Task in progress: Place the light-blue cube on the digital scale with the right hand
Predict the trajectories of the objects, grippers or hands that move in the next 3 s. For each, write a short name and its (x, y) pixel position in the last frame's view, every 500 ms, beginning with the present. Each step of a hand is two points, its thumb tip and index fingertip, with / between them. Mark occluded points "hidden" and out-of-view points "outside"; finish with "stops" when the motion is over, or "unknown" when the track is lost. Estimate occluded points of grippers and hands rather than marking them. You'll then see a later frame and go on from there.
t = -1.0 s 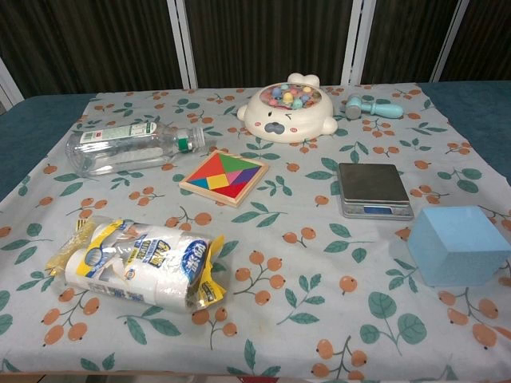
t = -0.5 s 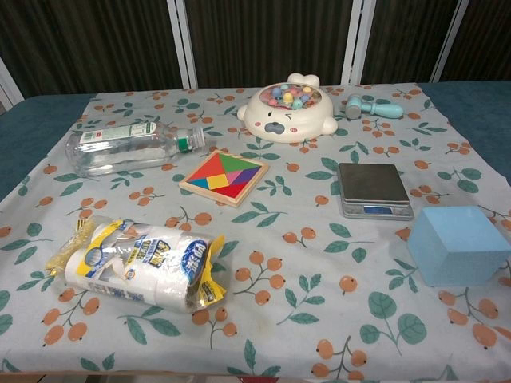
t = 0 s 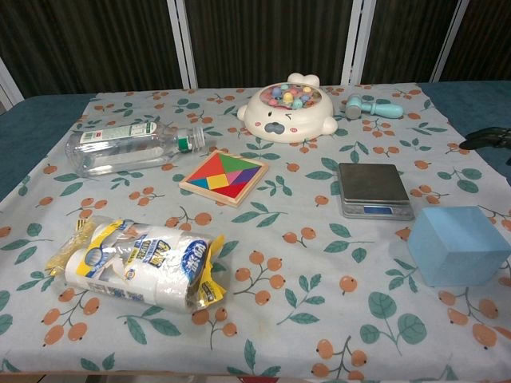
light-blue cube: (458, 244) (456, 244) (455, 238) (440, 177) (408, 154) (384, 156) (375, 159)
right robot hand: (509, 233)/(460, 146) (471, 260)/(416, 167) (456, 257)/(427, 198) (434, 194)/(423, 144) (400, 166)/(395, 125) (392, 173)/(377, 114) (446, 160)/(427, 75)

